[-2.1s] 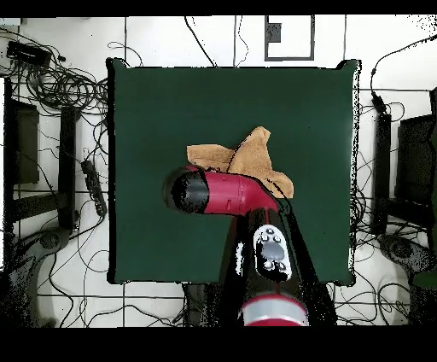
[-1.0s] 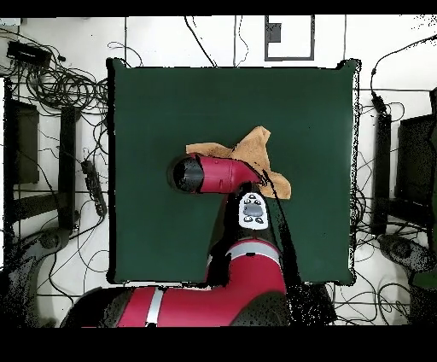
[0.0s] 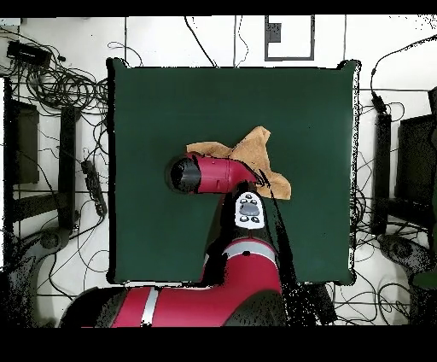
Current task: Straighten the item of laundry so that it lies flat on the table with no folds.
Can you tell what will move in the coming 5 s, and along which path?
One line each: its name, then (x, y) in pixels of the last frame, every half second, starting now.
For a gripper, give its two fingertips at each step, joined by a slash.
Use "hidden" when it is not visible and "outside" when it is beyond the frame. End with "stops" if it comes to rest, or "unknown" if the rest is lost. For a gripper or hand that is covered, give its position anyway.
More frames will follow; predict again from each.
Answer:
tan towel: (240, 165) (235, 166) (225, 165) (210, 165) (188, 171) (171, 163) (178, 151) (180, 148) stops
gripper: (201, 160)/(201, 160) (199, 162)/(199, 162) (189, 162)/(189, 162) (184, 155)/(184, 155) (163, 179)/(163, 179) (149, 179)/(149, 179) (155, 163)/(155, 163) (210, 107)/(210, 107) (226, 102)/(226, 102) (202, 113)/(220, 118) (200, 130)/(215, 133)

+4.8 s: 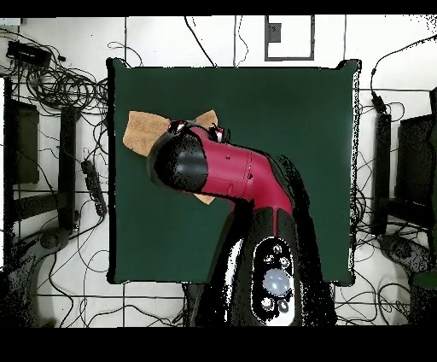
gripper: (198, 124)/(214, 128) (201, 137)/(216, 140) (203, 142)/(217, 144) (203, 149)/(216, 151) (200, 148)/(213, 151) (200, 148)/(213, 150) (198, 149)/(211, 151) (193, 161)/(207, 163) (189, 176)/(203, 179) (188, 181)/(201, 184) (185, 182)/(197, 185)

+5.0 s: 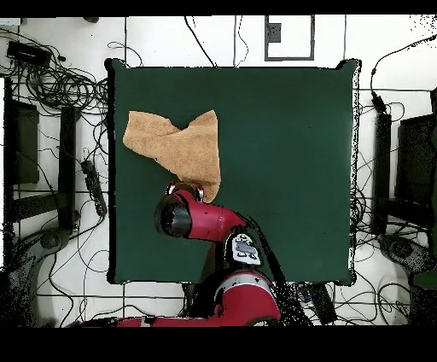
tan towel: (180, 148) (180, 148) (180, 148) (181, 148) (181, 148) (186, 150) (207, 158) (223, 164) (230, 168) stops
gripper: (185, 182)/(197, 185) (186, 183)/(199, 186) (186, 183)/(199, 185) (194, 182)/(195, 182) (195, 182)/(195, 182) (196, 184)/(196, 184) (225, 176)/(225, 176) (240, 174)/(240, 174) (235, 172)/(235, 172) (223, 173)/(223, 173) (211, 164)/(211, 164)

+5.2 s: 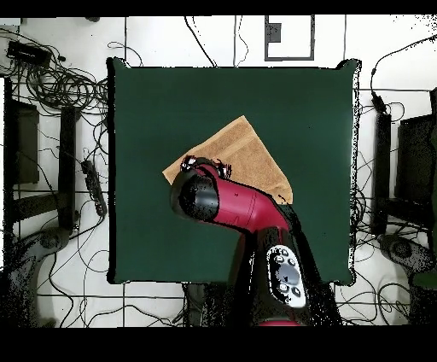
gripper: (208, 158)/(213, 160) (206, 154)/(220, 158) (212, 144)/(225, 148) (223, 133)/(236, 138) (223, 134)/(235, 138) (224, 132)/(236, 136) (243, 125)/(257, 128) (291, 109)/(307, 115) (294, 115)/(309, 120) (255, 127)/(270, 132) (238, 133)/(253, 138)

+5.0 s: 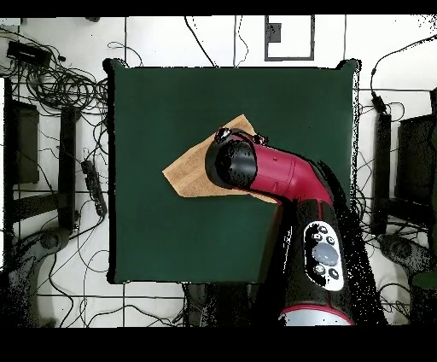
tan towel: (230, 167) (230, 167) (230, 167) (230, 167) (230, 167) (230, 167) (230, 166) (229, 166) (228, 162) (227, 147) (239, 121)
gripper: (238, 133)/(252, 137) (241, 133)/(255, 138) (241, 131)/(255, 136) (241, 127)/(254, 132) (239, 131)/(251, 136) (236, 132)/(248, 137) (243, 135)/(243, 135) (243, 135)/(243, 135) (241, 130)/(241, 130) (239, 117)/(239, 117) (257, 88)/(257, 88)

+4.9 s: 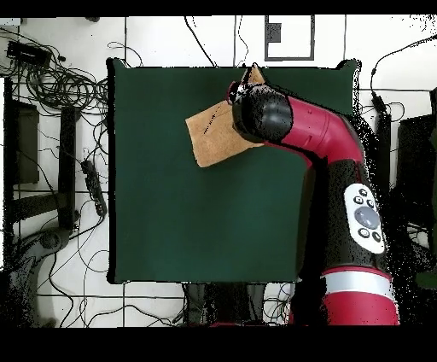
tan towel: (239, 122) (243, 113) (241, 117) stops
gripper: (254, 92)/(254, 92) (256, 77)/(257, 77) (249, 66)/(264, 72) (245, 60)/(261, 65) (244, 63)/(259, 68) (240, 72)/(254, 76) (213, 90)/(228, 93) (178, 107)/(193, 109) (180, 100)/(195, 103) (203, 95)/(217, 99) (213, 93)/(226, 97)

